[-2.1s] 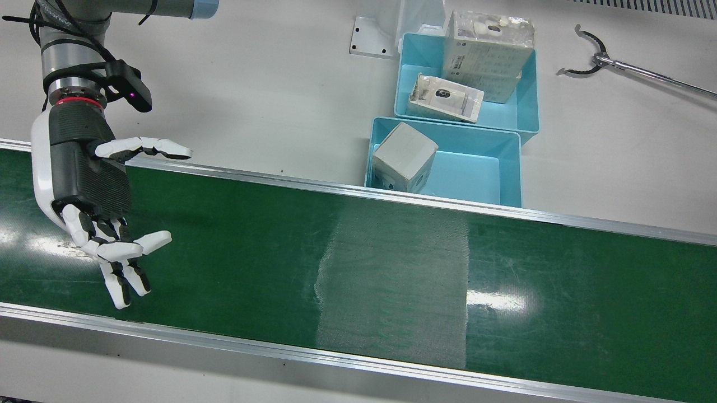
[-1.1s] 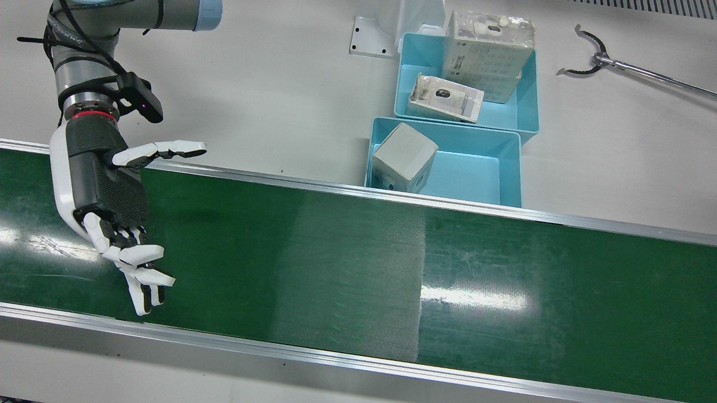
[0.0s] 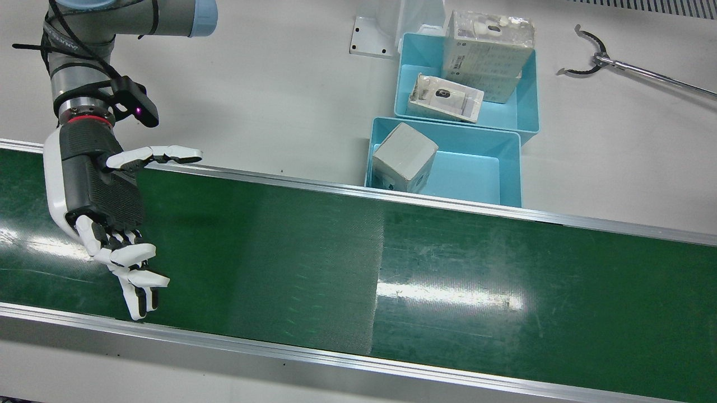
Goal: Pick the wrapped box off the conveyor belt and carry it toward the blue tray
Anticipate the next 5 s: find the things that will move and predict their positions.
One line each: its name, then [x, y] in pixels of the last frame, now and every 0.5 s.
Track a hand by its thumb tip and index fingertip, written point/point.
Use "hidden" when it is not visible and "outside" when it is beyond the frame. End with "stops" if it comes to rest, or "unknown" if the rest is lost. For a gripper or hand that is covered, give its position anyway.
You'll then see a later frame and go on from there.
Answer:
large plastic-wrapped white box: hidden hidden hidden hidden hidden hidden [713, 313] [709, 309] [702, 306] [689, 302] [676, 298]
white and black five-fingered robot hand: [202, 154]/[155, 250] [200, 150]/[154, 247] [199, 146]/[153, 245] [198, 146]/[152, 242] [197, 145]/[151, 240] [197, 144]/[152, 237] [197, 144]/[152, 235] [196, 142]/[151, 236] [196, 145]/[151, 237] [197, 159]/[156, 239] [199, 173]/[160, 242]

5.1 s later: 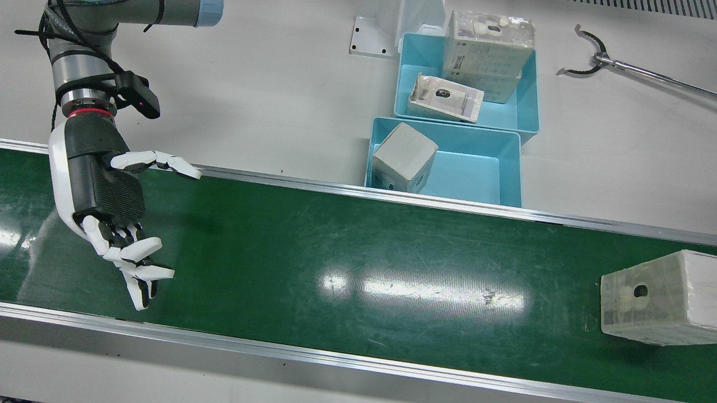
large plastic-wrapped white box: [674, 298] [649, 293] [624, 289] [601, 287] [578, 284] [556, 281] [535, 277] [511, 274] [486, 272] [462, 268] [438, 264]
white and black five-fingered robot hand: [199, 175]/[160, 242] [205, 164]/[171, 245] [210, 154]/[180, 247] [211, 151]/[182, 246] [211, 152]/[180, 246] [209, 154]/[176, 246] [208, 157]/[171, 247] [208, 161]/[171, 249] [208, 166]/[172, 250] [210, 168]/[175, 251] [213, 170]/[179, 251]

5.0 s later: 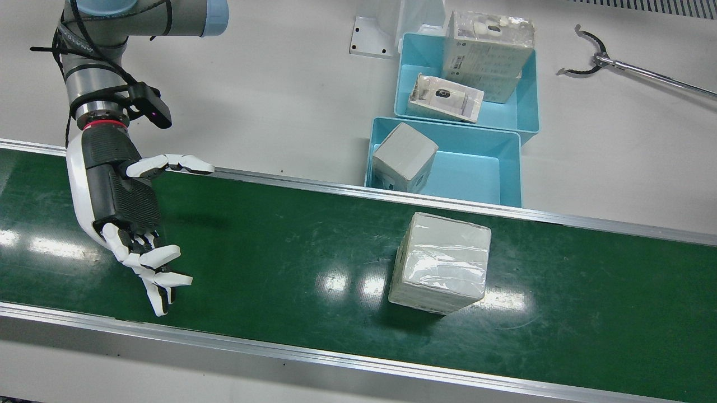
large plastic-wrapped white box: [440, 264] [420, 261] [391, 257] [361, 254] [335, 251] [309, 247] [288, 244] [273, 241] [245, 237] [219, 233] [205, 226]
white and black five-fingered robot hand: [213, 170]/[179, 251] [213, 168]/[175, 254] [213, 168]/[176, 255] [214, 168]/[177, 255] [216, 170]/[181, 255] [220, 172]/[185, 255] [223, 174]/[189, 256] [225, 177]/[191, 260] [228, 181]/[193, 262] [228, 184]/[193, 262] [217, 177]/[178, 250]

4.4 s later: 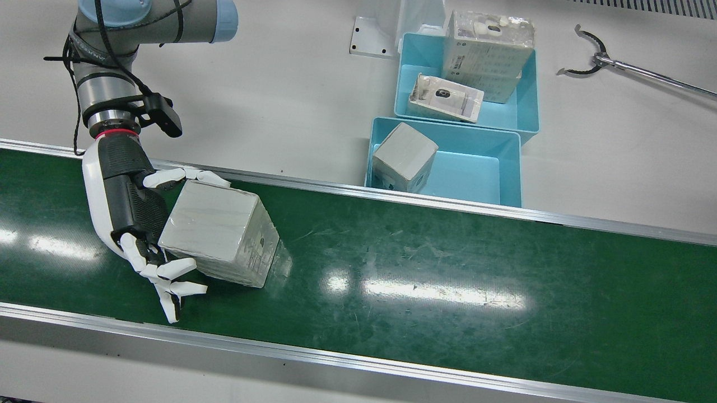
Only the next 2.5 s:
large plastic-wrapped white box: [221, 234] [206, 227] [191, 220] [225, 169] [313, 127] [430, 103]
white and black five-fingered robot hand: [230, 185]/[195, 263] [218, 178]/[179, 251] [207, 171]/[164, 239] [222, 113]/[190, 180] [306, 72]/[279, 130] [439, 55]/[406, 97]

